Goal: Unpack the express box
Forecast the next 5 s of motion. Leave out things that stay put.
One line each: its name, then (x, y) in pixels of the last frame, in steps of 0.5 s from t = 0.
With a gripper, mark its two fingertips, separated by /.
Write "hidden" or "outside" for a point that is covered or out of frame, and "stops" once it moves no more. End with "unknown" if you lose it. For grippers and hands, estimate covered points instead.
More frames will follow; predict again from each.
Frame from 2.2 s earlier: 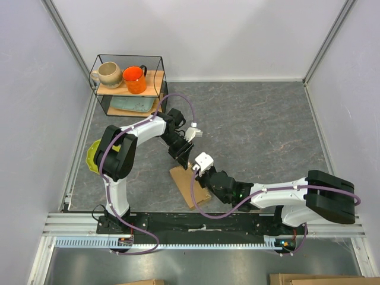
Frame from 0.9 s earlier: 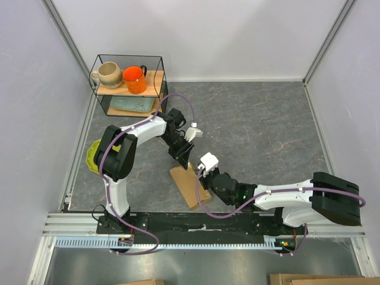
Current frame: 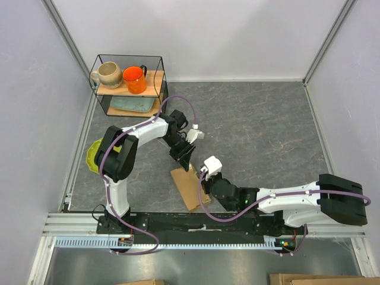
brown cardboard box: (191, 188) (188, 188) (186, 188) (183, 185) (181, 181) stops
yellow utility knife: (201, 177) (199, 179) (197, 180) (195, 175) (194, 168) (192, 169) (191, 169) (191, 169) (191, 169) (192, 172) (193, 175)
robot's left gripper: (184, 167)/(187, 169) (183, 167)/(186, 170) (180, 167)/(183, 169) (174, 161)/(177, 163) stops
robot's right gripper: (198, 174)/(199, 172) (197, 178)/(199, 176) (196, 180)/(198, 178) (197, 177)/(198, 176) (189, 160)/(191, 159) (185, 164)/(186, 163) (185, 163)/(186, 162) (186, 163)/(187, 161) (186, 164)/(187, 163) (187, 168)/(189, 167) (189, 171)/(191, 170)

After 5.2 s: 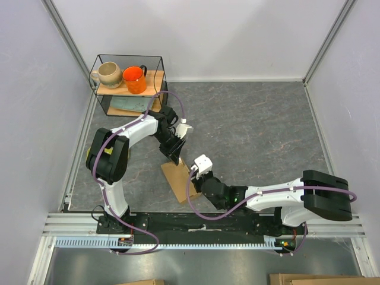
brown cardboard box: (181, 181) (181, 181) (180, 182) (180, 182) (179, 182) (178, 181) (175, 179) (177, 182) (178, 186) (178, 190) (178, 193)
robot's left gripper: (174, 161)/(177, 163) (174, 162)/(177, 164) (174, 162)/(177, 164) (173, 162)/(176, 164) (173, 162)/(176, 164) (172, 161)/(174, 163) (171, 160)/(173, 162) (172, 163)/(175, 165) (169, 165)/(176, 171) (172, 157)/(179, 166) (169, 162)/(175, 172)
robot's right gripper: (190, 172)/(192, 171) (192, 179)/(194, 177) (195, 180)/(197, 179) (197, 184)/(199, 183) (199, 184)/(201, 183) (193, 183)/(195, 182) (186, 174)/(187, 173) (188, 175)/(189, 174) (190, 177)/(192, 176) (190, 180)/(192, 179) (188, 181)/(190, 180)

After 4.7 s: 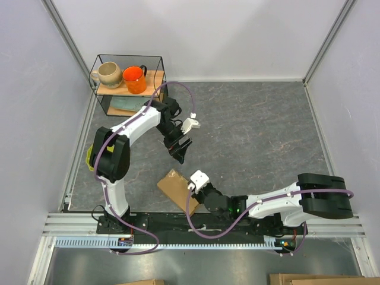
yellow utility knife: hidden hidden hidden hidden (178, 170) (176, 172) (176, 173) (180, 174) (181, 176) (184, 181) (187, 184)
robot's left gripper: (177, 152)/(183, 163) (157, 161)/(165, 169) (166, 171)/(171, 178) (169, 177)/(171, 179) stops
robot's right gripper: (190, 181)/(192, 179) (187, 184)/(188, 182) (187, 185)/(188, 184) (185, 173)/(186, 171) (171, 166)/(172, 164) (166, 168)/(168, 166) (168, 168)/(169, 167) (172, 168)/(173, 167) (173, 171)/(175, 170) (180, 180)/(182, 178) (183, 182)/(185, 180)

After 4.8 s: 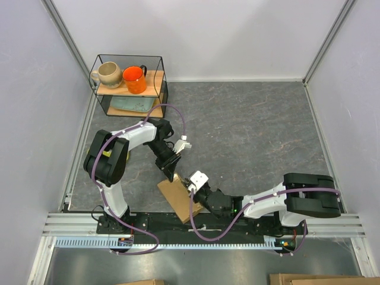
yellow utility knife: (186, 183) (187, 186) (189, 189) (192, 191) (194, 194) (196, 197) (197, 195) (194, 192) (191, 190) (188, 188) (189, 188)
robot's right gripper: (183, 181)/(184, 179) (184, 185)/(186, 183) (186, 187)/(188, 185) (189, 188)/(190, 186) (191, 193)/(193, 191) (193, 195)/(195, 194) (198, 195)/(200, 193) (186, 186)/(188, 184) stops

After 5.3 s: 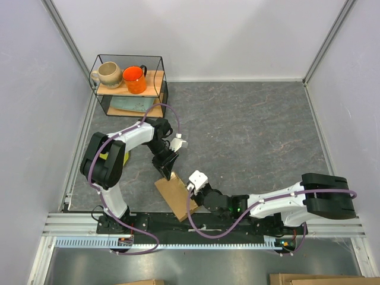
brown cardboard box: (176, 197) (176, 197) (176, 197) (176, 197) (176, 197) (176, 197) (176, 196) (173, 196) (171, 195) (170, 195) (167, 196)
yellow utility knife: (189, 188) (190, 188) (191, 188) (192, 188) (192, 189) (192, 191) (193, 192) (193, 197) (194, 199) hidden hidden
robot's left gripper: (166, 177)/(168, 179) (166, 177)/(168, 179) (166, 177)/(168, 179) (166, 177)/(168, 179) (166, 177)/(168, 179) (166, 177)/(168, 179) (166, 177)/(168, 179) (165, 177)/(167, 178) (161, 175)/(163, 177) (163, 143)/(171, 155) (168, 167)/(172, 180)
robot's right gripper: (187, 185)/(188, 183) (185, 185)/(186, 184) (185, 186)/(187, 184) (187, 186)/(189, 185) (187, 188)/(188, 186) (189, 191)/(191, 189) (191, 192)/(193, 191) (191, 196)/(193, 194) (194, 201)/(196, 199) (190, 201)/(192, 199) (188, 201)/(189, 199)

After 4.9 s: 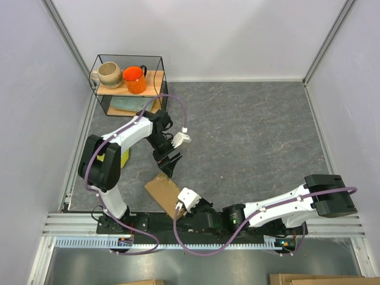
brown cardboard box: (167, 195) (166, 196) (165, 197) (164, 198) (164, 196) (162, 196) (159, 195) (156, 194) (154, 193) (154, 193) (156, 188)
robot's left gripper: (166, 165)/(171, 177) (176, 173)/(177, 187) (180, 176)/(180, 190) (179, 177)/(179, 192) (178, 174)/(181, 190) (176, 172)/(180, 189) (168, 174)/(173, 191) (165, 167)/(170, 185) (148, 136)/(159, 151) (148, 157)/(153, 171) (158, 160)/(162, 174)
robot's right gripper: (188, 201)/(189, 199) (188, 200)/(189, 198) (186, 200)/(187, 198) (185, 200)/(187, 198) (187, 199)/(188, 197) (186, 199)/(187, 197) (179, 207)/(180, 205) (176, 201)/(177, 199) (170, 191)/(171, 188) (158, 208)/(159, 206) (153, 211)/(153, 209)

